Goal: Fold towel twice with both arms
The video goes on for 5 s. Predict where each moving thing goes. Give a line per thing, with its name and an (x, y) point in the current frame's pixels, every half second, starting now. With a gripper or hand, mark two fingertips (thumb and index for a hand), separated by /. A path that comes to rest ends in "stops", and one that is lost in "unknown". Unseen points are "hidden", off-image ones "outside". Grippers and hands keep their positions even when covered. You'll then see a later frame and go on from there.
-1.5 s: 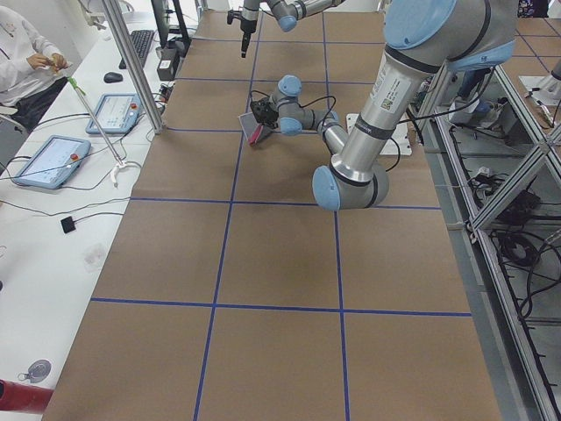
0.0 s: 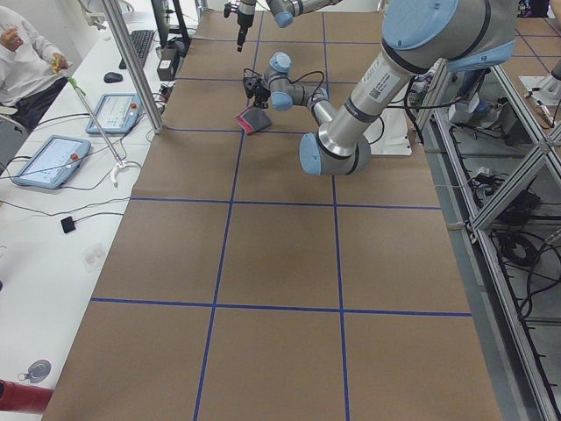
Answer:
human hand on the left: (15, 31)/(18, 28) (10, 27)/(11, 24) (4, 23)/(4, 21) outside outside outside outside (11, 31)/(11, 30) (27, 42)/(30, 44) (43, 54)/(48, 59) (43, 53)/(48, 57)
robot's left gripper: (255, 103)/(255, 103) (252, 103)/(252, 102) (252, 102)/(252, 102) (252, 102)/(252, 101) (254, 100)/(254, 100) (254, 102)/(254, 100) (255, 105)/(253, 88) (252, 100)/(250, 84) (241, 109)/(244, 95) (226, 136)/(236, 123) (207, 182)/(221, 166)
robot's right gripper: (242, 54)/(245, 45) (242, 54)/(245, 45) (242, 54)/(245, 45) (242, 54)/(245, 45) (242, 54)/(245, 45) (242, 54)/(245, 45) (242, 54)/(245, 45) (242, 53)/(245, 45) (242, 44)/(243, 36) (246, 27)/(245, 17) (259, 6)/outside

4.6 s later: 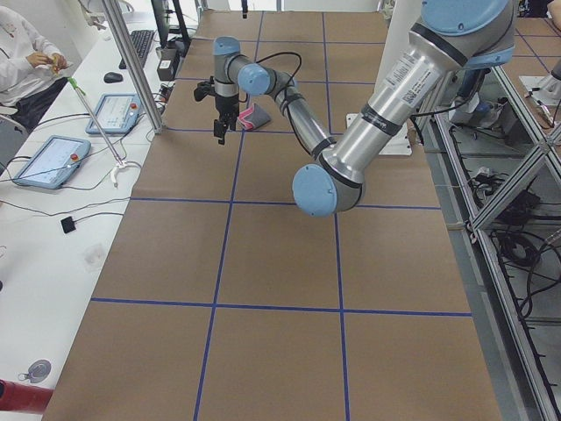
human hand on the left: (47, 57)/(53, 62) (41, 51)/(46, 55) (35, 45)/(40, 48) (29, 39)/(33, 41) (16, 31)/(18, 30) (5, 23)/(4, 19) (5, 23)/(4, 19) outside outside outside outside
robot's left gripper: (221, 146)/(232, 133) (204, 196)/(220, 178) (212, 253)/(229, 230) (240, 301)/(251, 271) (250, 306)/(258, 274) (250, 308)/(259, 276) (245, 310)/(255, 278) (238, 304)/(250, 273) stops
robot's right gripper: (248, 21)/(247, 11) (263, 3)/outside (277, 2)/outside (283, 3)/outside (284, 4)/outside (283, 7)/outside stops

